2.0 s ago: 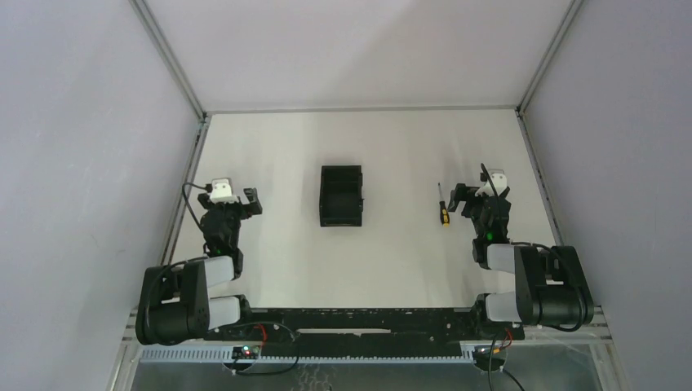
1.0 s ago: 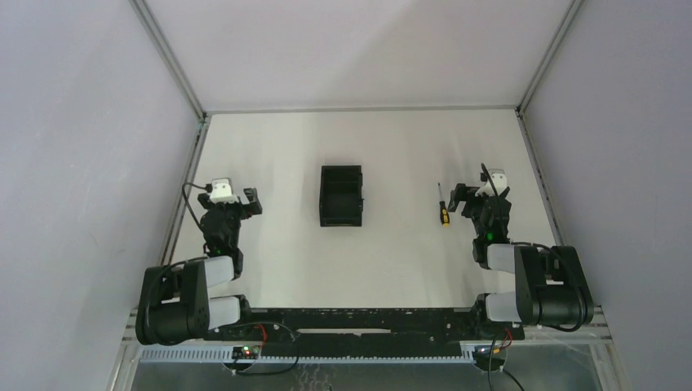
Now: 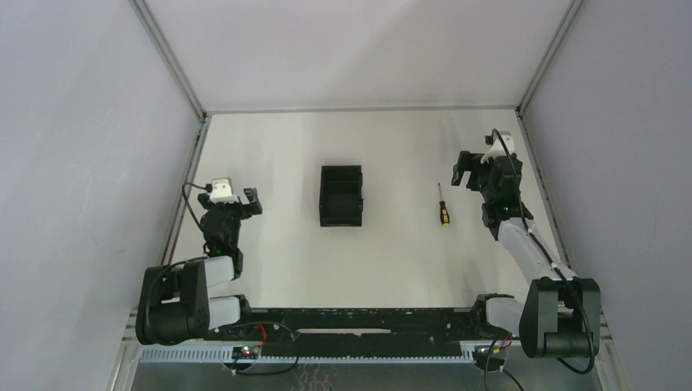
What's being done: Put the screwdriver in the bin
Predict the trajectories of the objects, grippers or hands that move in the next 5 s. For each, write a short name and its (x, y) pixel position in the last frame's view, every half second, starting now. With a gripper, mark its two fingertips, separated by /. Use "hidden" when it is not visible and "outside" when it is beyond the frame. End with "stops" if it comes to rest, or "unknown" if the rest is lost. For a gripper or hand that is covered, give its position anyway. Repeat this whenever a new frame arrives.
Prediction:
yellow and black screwdriver: (443, 205) (443, 205) (443, 205) (443, 205) (443, 205) (443, 205) (443, 205) (443, 205) (443, 205) (440, 203) (433, 193)
right gripper: (454, 184)/(470, 188) (451, 175)/(468, 178) (448, 181)/(466, 182) (435, 200)/(455, 199) (433, 210)/(453, 208) (434, 214)/(453, 213) (438, 216)/(450, 215) (440, 216)/(449, 215) (440, 216)/(448, 215) (437, 215)/(446, 214) (428, 206)/(438, 205)

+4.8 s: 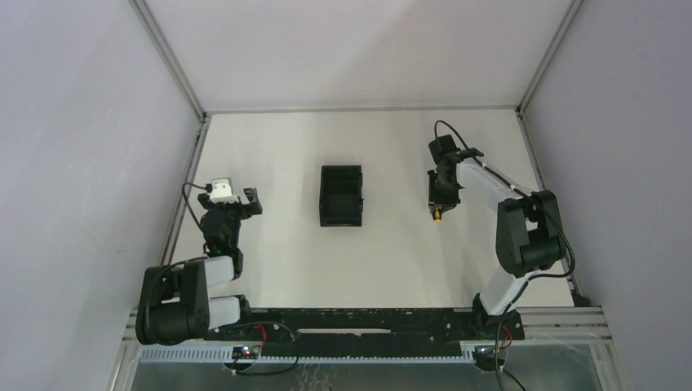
yellow and black screwdriver: (436, 200) (426, 178) (405, 163) (378, 160) (356, 171) (345, 183) (342, 190) (341, 195) stops
right gripper: (431, 213)/(441, 212) (422, 190)/(431, 189) (399, 175)/(409, 175) (372, 171)/(383, 170) (352, 181)/(362, 180) (342, 191)/(353, 189) (339, 197)/(350, 195) (339, 201)/(350, 199) stops

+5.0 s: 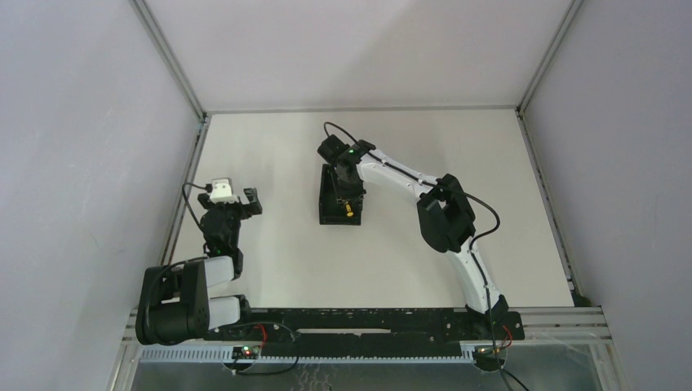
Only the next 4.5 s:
right gripper: (341, 203)/(351, 201) (341, 203)/(351, 201) (331, 193)/(349, 191) (323, 175)/(344, 173) (334, 158)/(355, 155) (384, 162)/(404, 161) (423, 180)/(442, 181) (431, 199)/(450, 201) stops

